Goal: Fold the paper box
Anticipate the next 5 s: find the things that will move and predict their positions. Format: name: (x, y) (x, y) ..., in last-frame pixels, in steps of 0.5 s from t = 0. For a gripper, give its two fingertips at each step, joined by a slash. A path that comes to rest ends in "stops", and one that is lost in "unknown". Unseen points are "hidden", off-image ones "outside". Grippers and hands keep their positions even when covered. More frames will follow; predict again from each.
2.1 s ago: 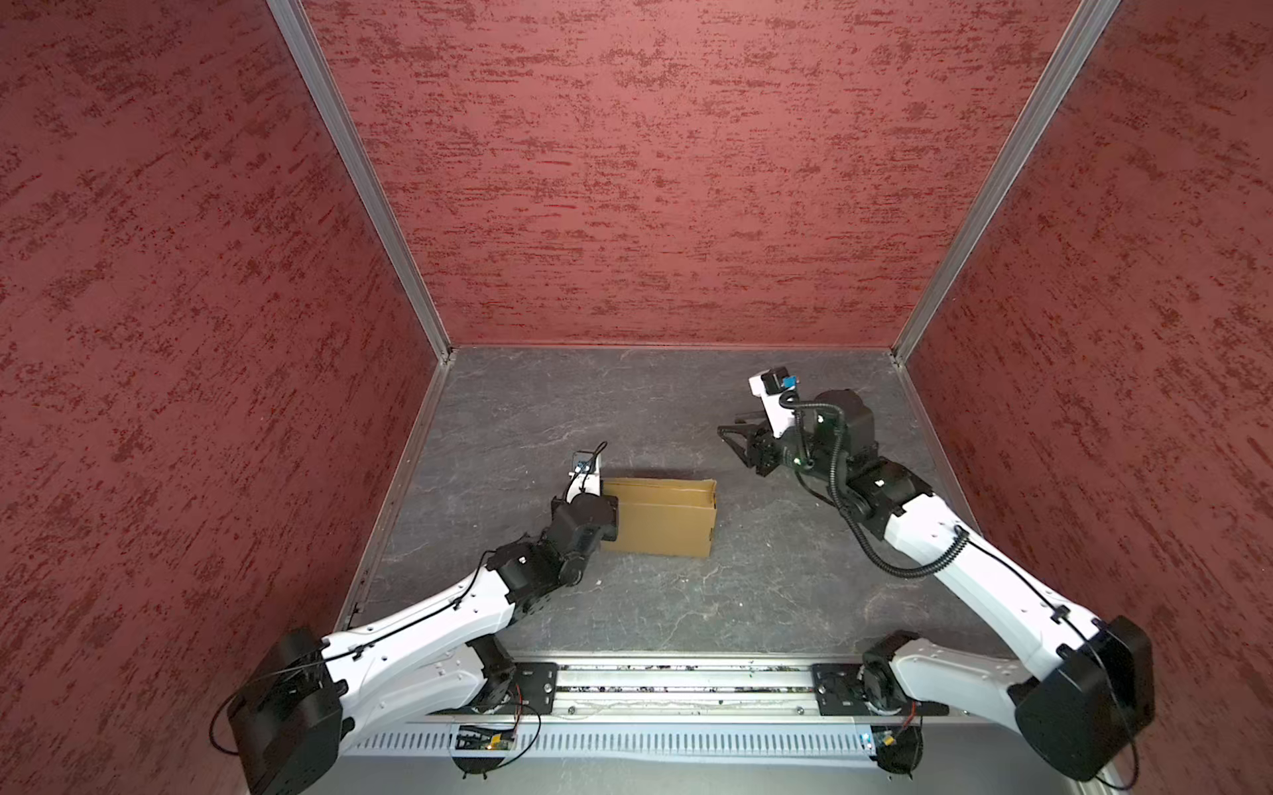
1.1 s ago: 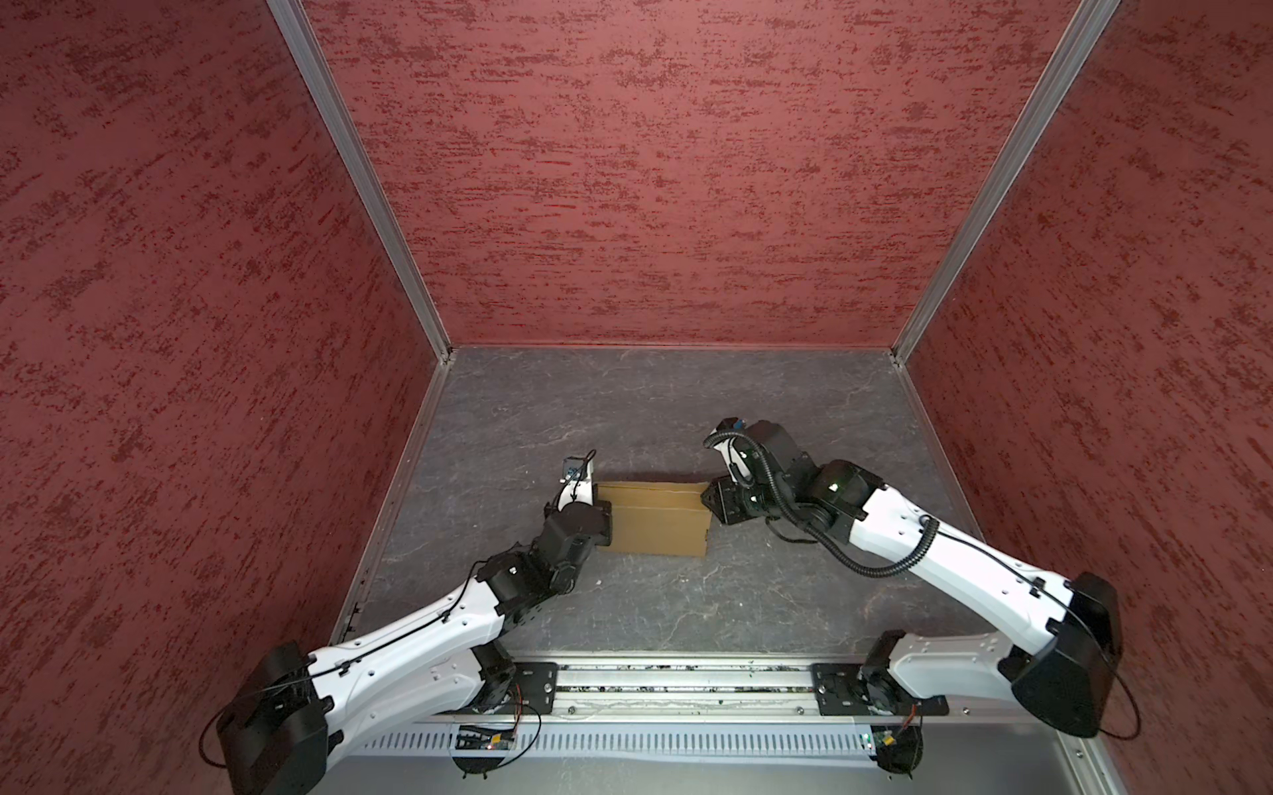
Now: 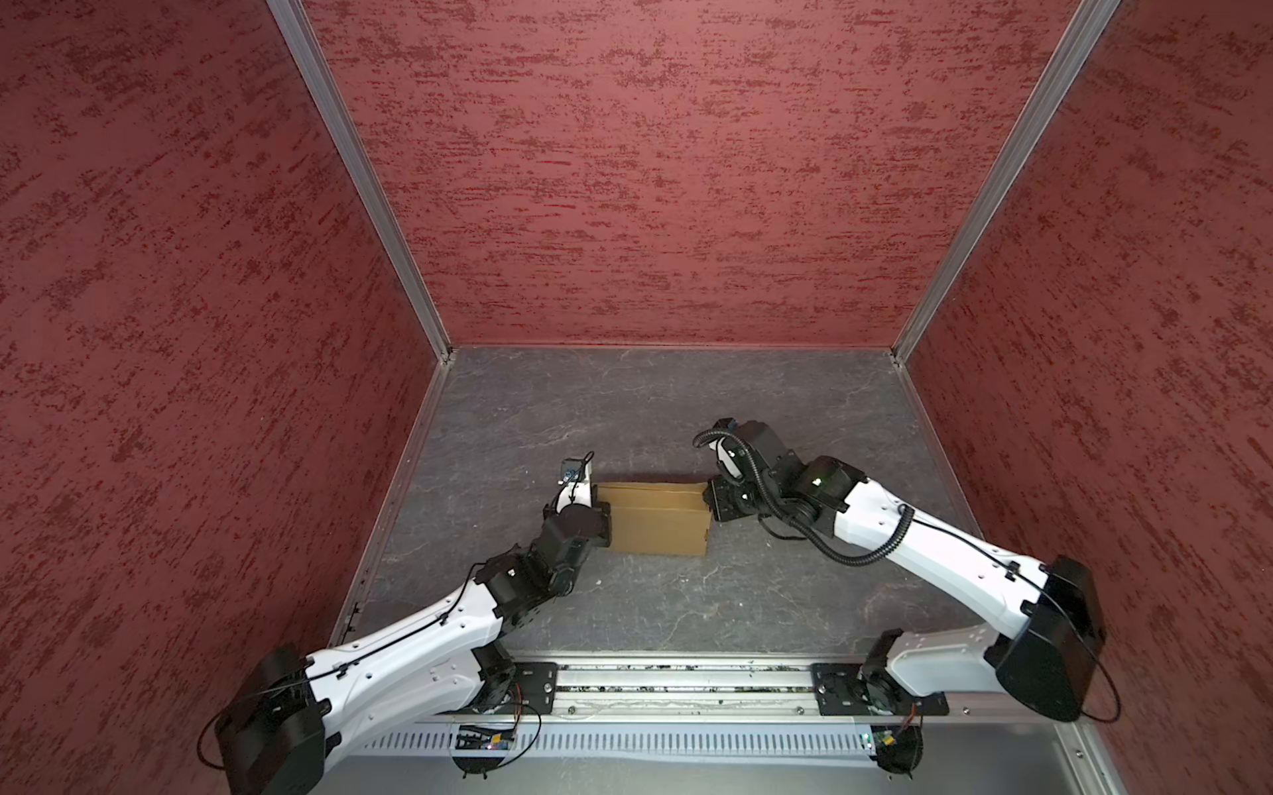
robot's right gripper: (705, 497)/(712, 495) (706, 496)/(710, 496) (708, 496)/(710, 495) (703, 496)/(715, 494) (706, 475)/(732, 475) (707, 481)/(730, 498) (712, 472)/(731, 500) (706, 474)/(725, 509) (700, 477)/(719, 511) (694, 484)/(713, 518) (691, 492)/(707, 522)

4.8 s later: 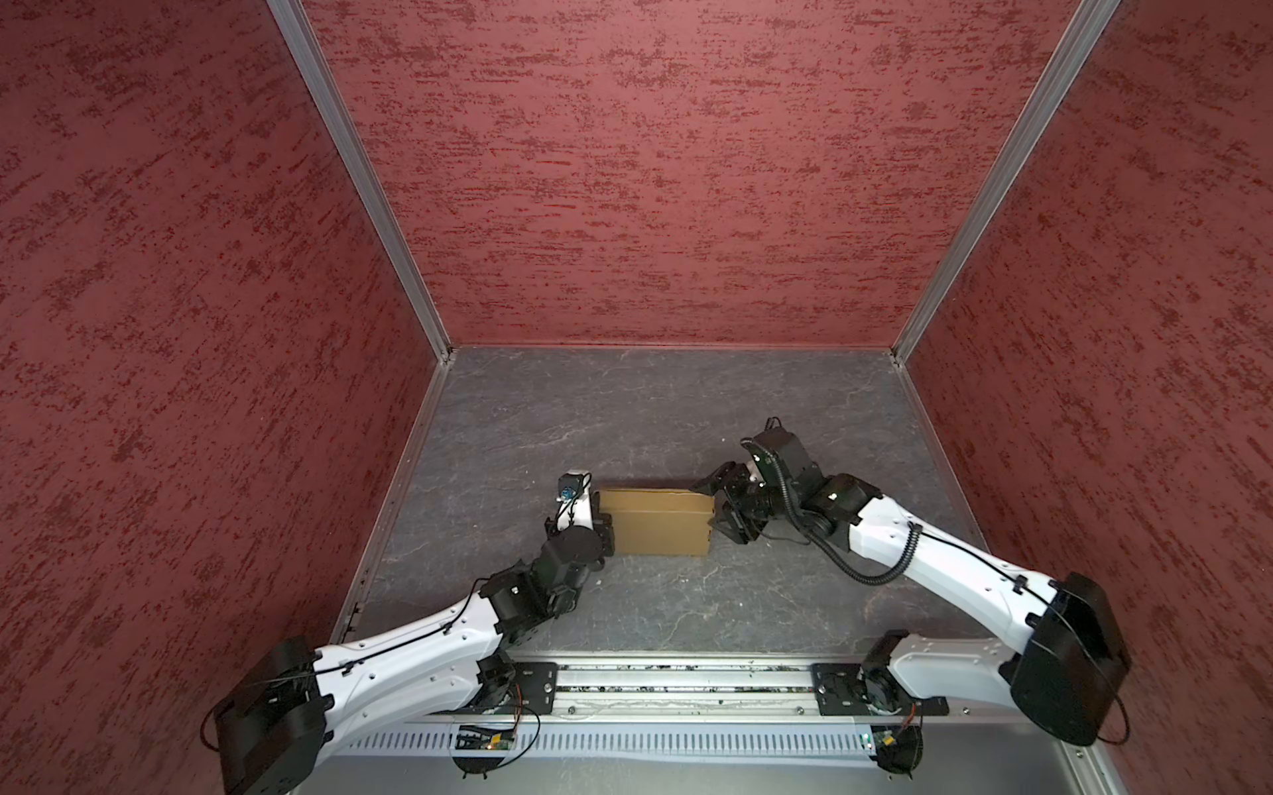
robot's left gripper: (598, 496)/(598, 496) (597, 498)/(597, 498) (598, 501)/(598, 501) (602, 504)/(605, 505) (602, 506)/(611, 507) (602, 507)/(617, 511) (609, 511)/(625, 516) (615, 514)/(636, 524) stops
robot's right gripper: (691, 489)/(709, 521) (689, 493)/(703, 522) (691, 494)/(703, 521) (695, 491)/(706, 516) (693, 485)/(703, 509) (694, 481)/(702, 503) (687, 474)/(695, 496) (684, 472)/(692, 494) (679, 468)/(687, 490) (671, 462)/(680, 485) (662, 451)/(672, 474)

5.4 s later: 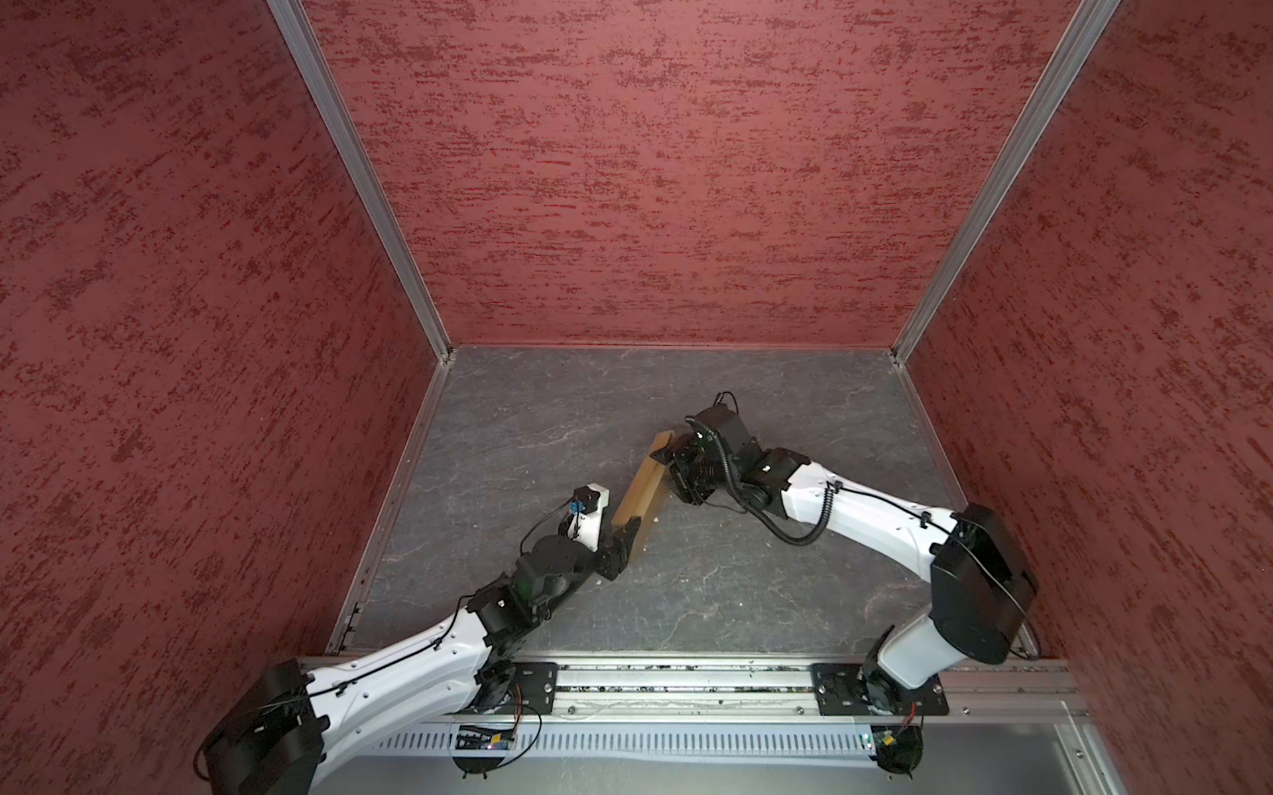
robot's right gripper: (653, 455)/(664, 478) (649, 465)/(662, 486) (646, 465)/(659, 485) (641, 463)/(654, 482) (637, 462)/(650, 481) (634, 463)/(648, 483) stops

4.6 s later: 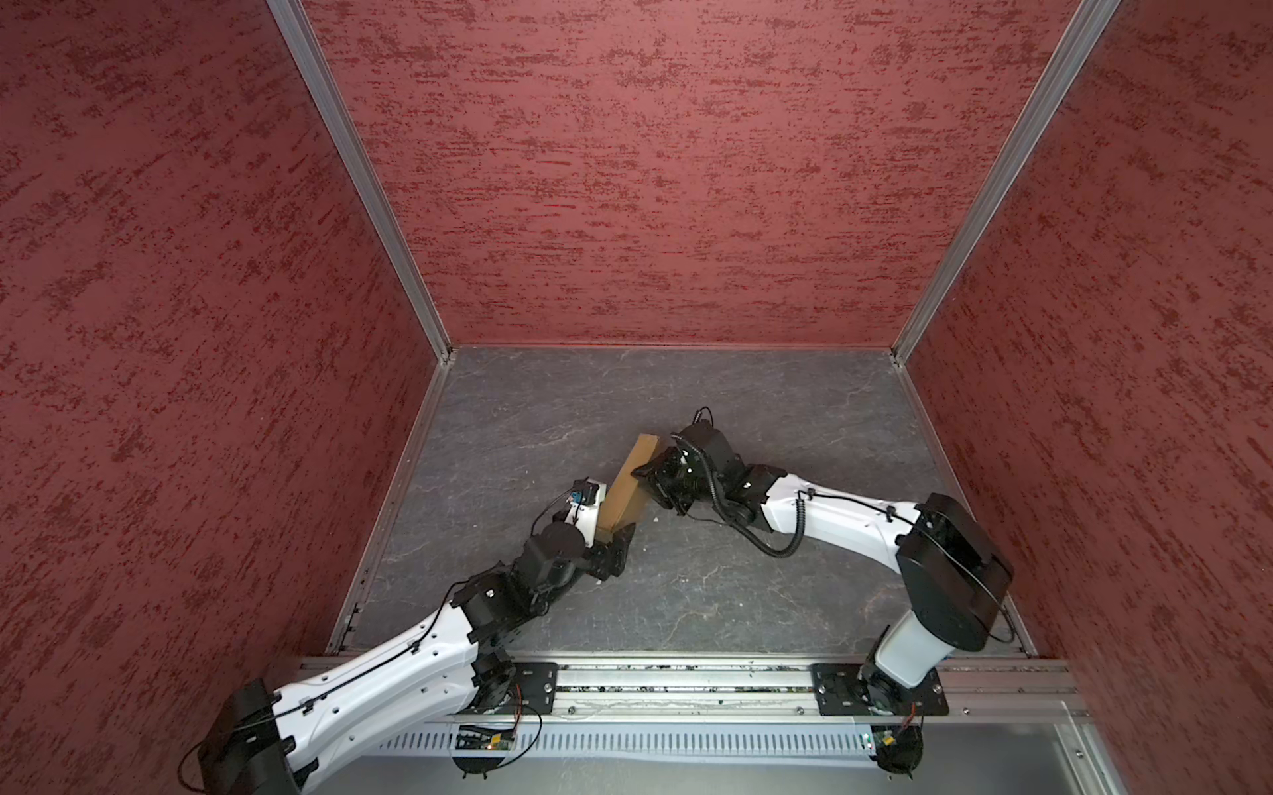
robot's left gripper: (595, 511)/(633, 526) (590, 509)/(629, 526) (569, 493)/(612, 501) (572, 511)/(613, 517) (573, 515)/(613, 519) (569, 512)/(609, 515) (570, 519)/(608, 521) (568, 514)/(607, 514) (573, 487)/(611, 488) (590, 474)/(626, 477) (593, 471)/(628, 474)
robot's right gripper: (634, 473)/(640, 484) (633, 473)/(640, 483) (633, 473)/(639, 484) (633, 474)/(639, 484) (633, 474)/(639, 484) (633, 474)/(639, 484) (633, 474)/(639, 484) (633, 474)/(640, 486) (635, 473)/(647, 490) (646, 450)/(662, 466) (670, 417)/(684, 431)

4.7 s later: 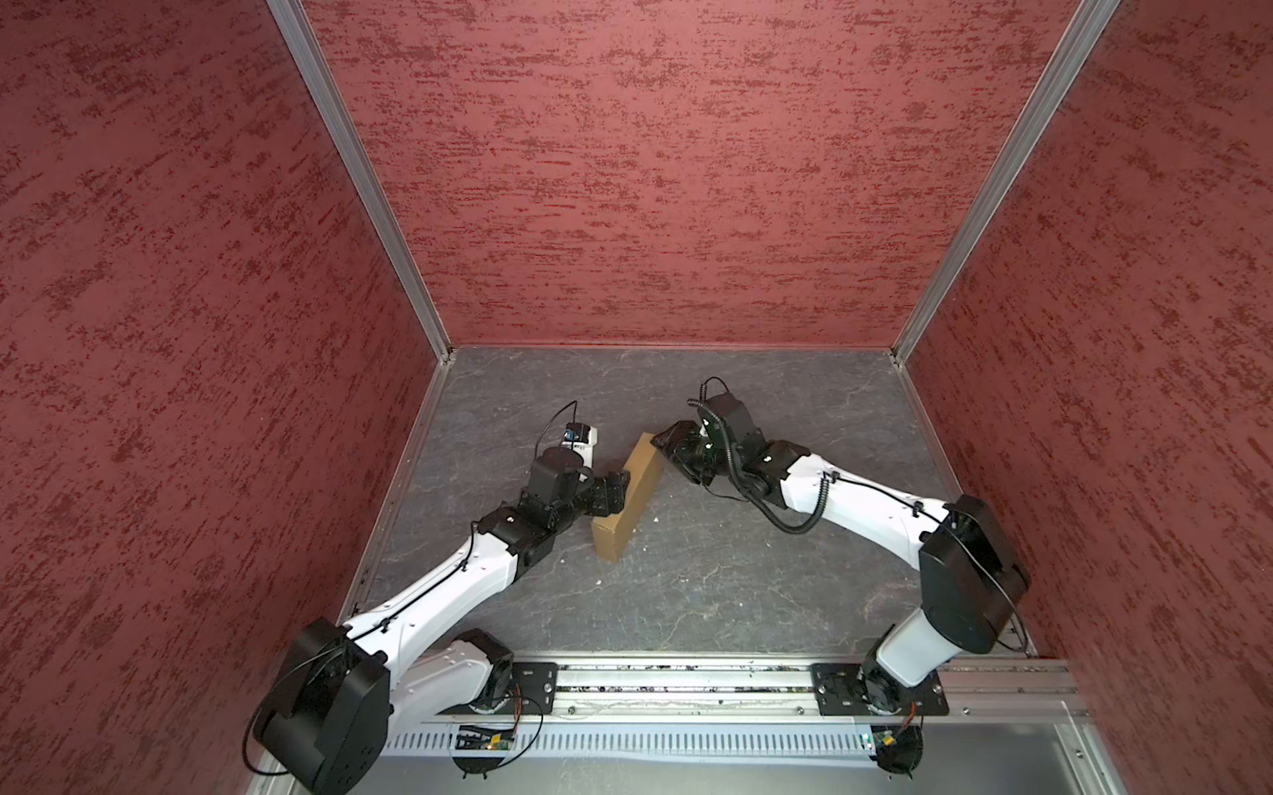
robot's left gripper: (592, 472)/(628, 475) (593, 472)/(628, 475) (593, 471)/(628, 474) (594, 473)/(629, 476) (594, 474)/(628, 476) (587, 472)/(623, 474) (578, 434)/(615, 434) (560, 450)/(598, 444) (538, 528)/(571, 509) (570, 554)/(604, 531) (589, 544)/(619, 521)
robot's right gripper: (656, 438)/(671, 454) (663, 415)/(677, 427) (657, 428)/(672, 438) (658, 434)/(671, 443) (657, 434)/(668, 443) (654, 435)/(667, 444) (648, 420)/(666, 430) (655, 412)/(676, 416) (656, 412)/(674, 406) (650, 415)/(665, 408) (646, 426)/(659, 419)

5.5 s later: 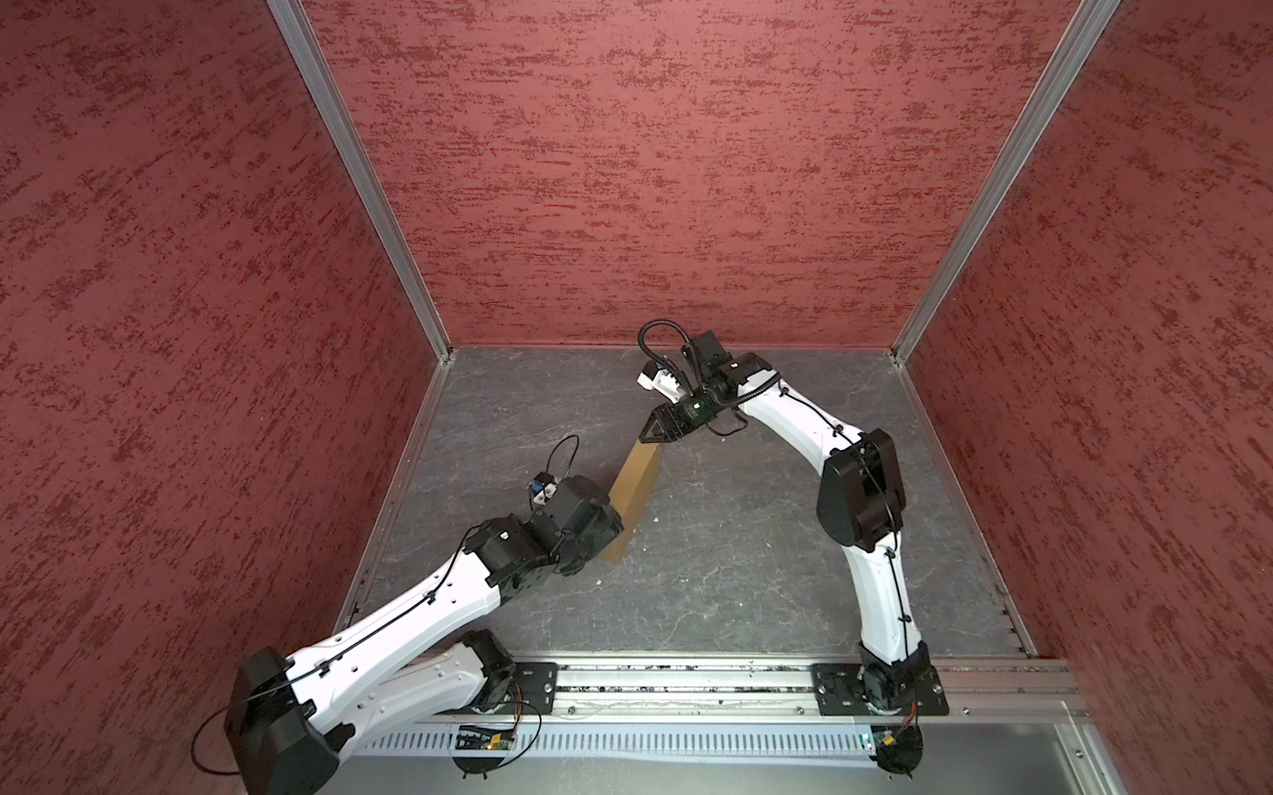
brown cardboard box: (629, 499) (631, 501) (645, 501) (658, 501) (658, 513) (657, 534) (656, 539) (657, 539) (660, 535) (666, 515) (668, 503)
robot's left gripper: (591, 540)/(617, 516) (591, 529)/(616, 507) (596, 510)/(622, 491) (602, 492)/(629, 477) (602, 510)/(631, 497) (595, 522)/(625, 507) (576, 535)/(600, 522) (586, 542)/(611, 531) (602, 536)/(626, 526) (616, 505)/(639, 496) (620, 492)/(642, 483)
robot's right gripper: (645, 437)/(657, 431) (651, 446)/(660, 441) (678, 458)/(689, 454) (696, 481)/(710, 477) (698, 504)/(712, 500) (700, 523)/(719, 516) (700, 526)/(718, 523) (697, 531)/(717, 533) (692, 535)/(710, 537) (699, 517)/(715, 521) (701, 501)/(717, 505)

